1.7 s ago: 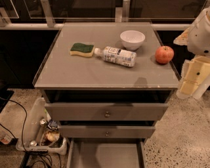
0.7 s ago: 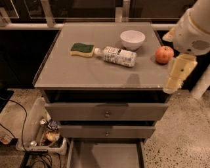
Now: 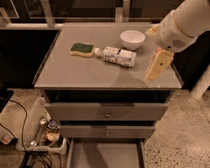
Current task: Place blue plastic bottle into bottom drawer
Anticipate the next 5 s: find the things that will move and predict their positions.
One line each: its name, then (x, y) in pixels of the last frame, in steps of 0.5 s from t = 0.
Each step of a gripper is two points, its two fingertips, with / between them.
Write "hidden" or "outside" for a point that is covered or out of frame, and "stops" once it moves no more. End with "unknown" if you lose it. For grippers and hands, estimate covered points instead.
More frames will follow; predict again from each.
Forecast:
clear plastic bottle with blue and white label: (117, 56) (117, 56) (117, 56) (117, 56) (117, 56) (116, 57) (116, 57) (115, 57) (114, 57) (115, 58) (118, 64)
robot gripper with yellow fingers: (149, 80)/(146, 33) (143, 79)/(143, 34) (138, 79)/(140, 37) (133, 78)/(137, 41) (128, 75)/(134, 44) (126, 72)/(131, 48) (124, 69)/(128, 51) (123, 67)/(125, 54) (123, 66)/(125, 54) (124, 67)/(126, 54) (130, 74)/(130, 59)

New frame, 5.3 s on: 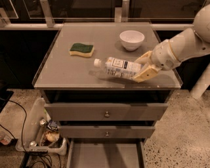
clear plastic bottle with blue and white label: (121, 68) (134, 80) (140, 93) (143, 106) (138, 116) (131, 128) (128, 136) (126, 138) (119, 144) (118, 148) (116, 152)
robot gripper with yellow fingers: (135, 79)/(134, 62) (148, 94)/(148, 74) (153, 108)/(154, 87) (154, 122)/(156, 101) (148, 132)/(150, 112) (140, 142)/(142, 125) (136, 149)/(138, 133) (134, 151)/(136, 135) (128, 156)/(129, 141) (125, 159)/(127, 145) (122, 163)/(126, 149)

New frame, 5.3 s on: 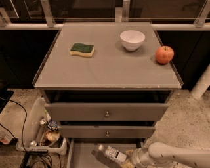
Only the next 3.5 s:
robot gripper with yellow fingers: (121, 165)/(124, 152) (122, 164)/(125, 152) (122, 164)/(126, 152) (123, 164)/(126, 152) (122, 164)/(126, 153) (119, 166)/(124, 155) (117, 167)/(122, 156) (117, 167)/(122, 157)

